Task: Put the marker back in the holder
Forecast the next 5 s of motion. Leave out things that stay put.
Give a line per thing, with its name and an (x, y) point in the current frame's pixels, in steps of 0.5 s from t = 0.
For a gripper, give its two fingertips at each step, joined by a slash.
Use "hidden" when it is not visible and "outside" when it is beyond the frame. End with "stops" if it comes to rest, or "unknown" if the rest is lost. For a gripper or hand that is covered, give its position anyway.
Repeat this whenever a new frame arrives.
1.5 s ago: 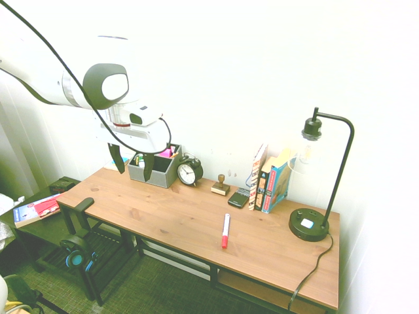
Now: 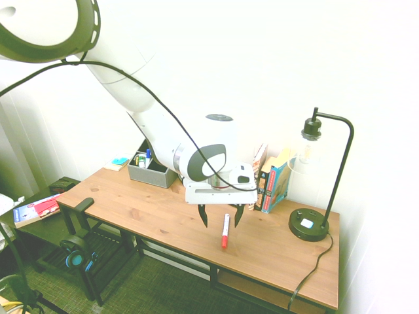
white marker with red cap: (225, 231) (225, 231) (225, 231) (223, 229) (194, 208) (165, 187) (140, 167) (138, 156) (148, 160) (155, 161) (153, 169)
gripper: (235, 223)/(208, 223) (235, 232)/(209, 231) (233, 236)/(215, 236) (229, 241)/(219, 241) (220, 220)/(218, 220) (157, 169)/(155, 169) (129, 168)/(128, 167) (126, 152)/(126, 151) (140, 157)/(140, 156) (147, 157)/(147, 156) (152, 145)/(149, 139)

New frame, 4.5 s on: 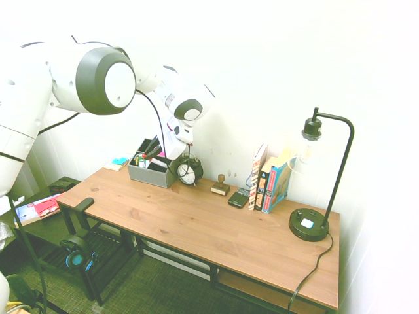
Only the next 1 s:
gripper: (148, 157)/(148, 156) (152, 141)/(148, 136) (147, 101)/(129, 96)

